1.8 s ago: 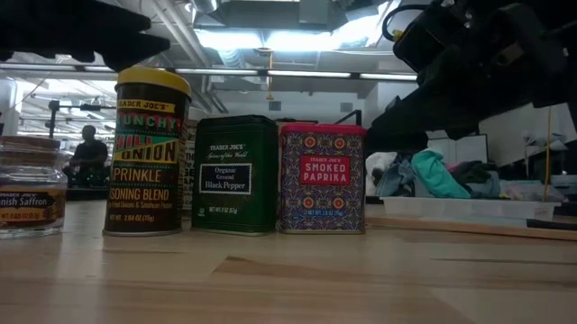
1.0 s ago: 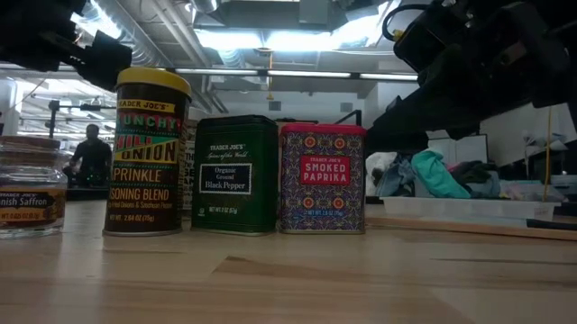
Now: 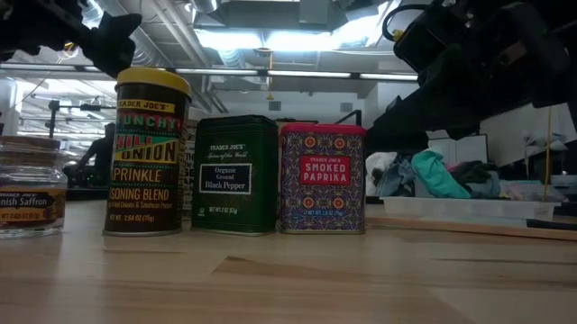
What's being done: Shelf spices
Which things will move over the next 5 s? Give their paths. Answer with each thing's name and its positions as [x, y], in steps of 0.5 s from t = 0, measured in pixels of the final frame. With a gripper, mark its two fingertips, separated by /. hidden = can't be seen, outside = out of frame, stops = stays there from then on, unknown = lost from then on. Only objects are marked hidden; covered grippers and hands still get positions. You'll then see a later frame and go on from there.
robot's left gripper: [141, 22]/outside [139, 75]/[95, 28] [112, 65]/[60, 14] [112, 38]/outside [94, 31]/[59, 3] [91, 29]/[63, 7] [91, 29]/[63, 8] [90, 36]/[62, 14] [90, 37]/[63, 15] [90, 40]/[62, 19] [110, 45]/[89, 27]
robot's right gripper: [373, 127]/[355, 145] [373, 127]/[355, 145] [372, 127]/[356, 145] [373, 127]/[356, 146] [373, 127]/[356, 146] [379, 122]/[363, 140] [405, 27]/[385, 59] [486, 97]/[456, 117] [532, 171]/[498, 180] [523, 87]/[488, 109] [523, 72]/[487, 96]

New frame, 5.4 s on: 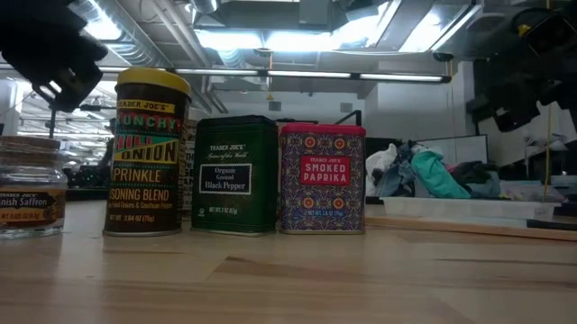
chili onion can with yellow lid: [148, 151] [148, 151] [148, 151] [148, 150] [149, 150] [162, 149] [190, 154] [193, 149] [182, 114] [240, 8] [261, 28]
green black pepper tin: [234, 176] [234, 176] [234, 176] [234, 176] [234, 176] [235, 176] [247, 176] stops
robot's left gripper: [103, 54]/[84, 32] [114, 125]/[99, 107] [125, 110]/[84, 63] [108, 100]/[49, 38] [133, 137]/[103, 97] [177, 166]/[163, 137] [197, 166]/[196, 138] [197, 162]/[195, 141] [178, 127]/[168, 95] outside [283, 24]/[282, 5]

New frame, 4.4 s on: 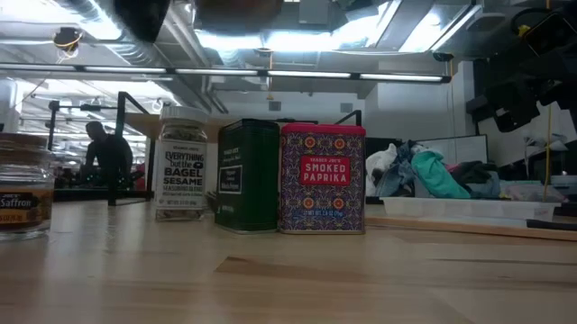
chili onion can with yellow lid: [236, 4] [257, 24] [277, 43] [294, 63] [292, 79] [291, 95] [290, 105] stops
robot's left gripper: outside [277, 12]/outside [285, 49]/[288, 38] [295, 72]/[298, 65] [295, 101]/[298, 96] [288, 106]/[293, 100] [290, 102]/[296, 94] [292, 97]/[298, 89] [285, 110]/[291, 102] [285, 110]/[291, 102] [276, 113]/[281, 105]

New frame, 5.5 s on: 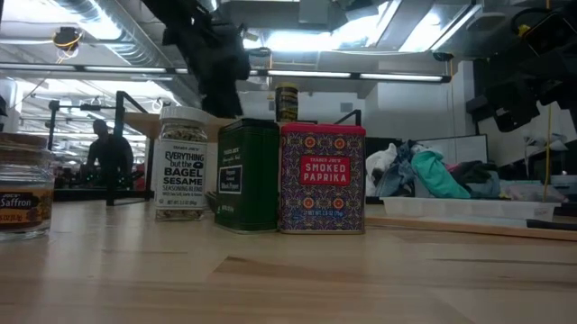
wooden shelf with black frame: [237, 149] [219, 144] stops
robot's left gripper: [234, 125]/[238, 114] [229, 97]/[229, 87] [203, 83]/[204, 69] [186, 49]/[183, 34] [159, 16]/[160, 1] [161, 59]/[167, 45] [159, 91]/[169, 75] [156, 109]/[166, 95] [158, 107]/[168, 91] [149, 118]/[161, 99] [146, 151]/[168, 139]

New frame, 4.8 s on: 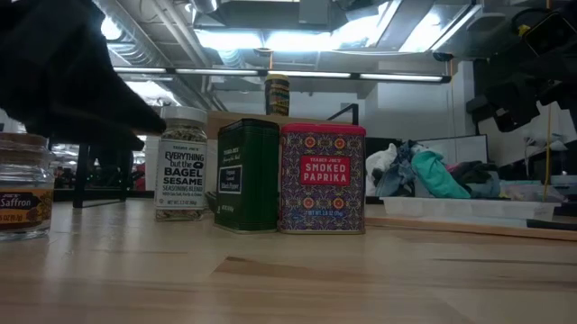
bagel seasoning jar with white lid: [181, 164] [184, 165] [185, 167] [184, 167] [183, 167] [181, 167] [195, 124] [242, 65] [274, 69] [281, 90] [281, 89]
robot's left gripper: [147, 141]/[165, 126] [158, 151]/[185, 147] [173, 151]/[205, 153] [181, 154]/[217, 154] [179, 165]/[215, 163] [186, 167]/[204, 167] [197, 130]/[211, 122] [247, 70]/[258, 63] [274, 74]/[282, 64] [283, 96]/[291, 87] [282, 97]/[294, 83]

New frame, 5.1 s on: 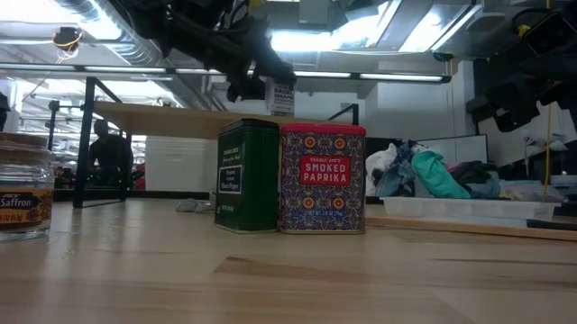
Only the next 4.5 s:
robot's left gripper: [283, 96]/[295, 81] [290, 76]/[302, 58] [293, 60]/[305, 39] [265, 26]/[272, 1] [213, 38]/outside [207, 118]/[204, 106] [213, 138]/[204, 126] [230, 164]/[217, 164] [241, 178]/[213, 168] [197, 175]/[143, 144]
robot's right gripper: [523, 74]/[488, 98] [523, 73]/[488, 97] [523, 74]/[488, 98] [523, 74]/[488, 98] [523, 74]/[488, 98] [523, 74]/[488, 98] [519, 70]/[484, 92] [517, 39]/[481, 65] [517, 40]/[481, 66] [517, 47]/[481, 72]

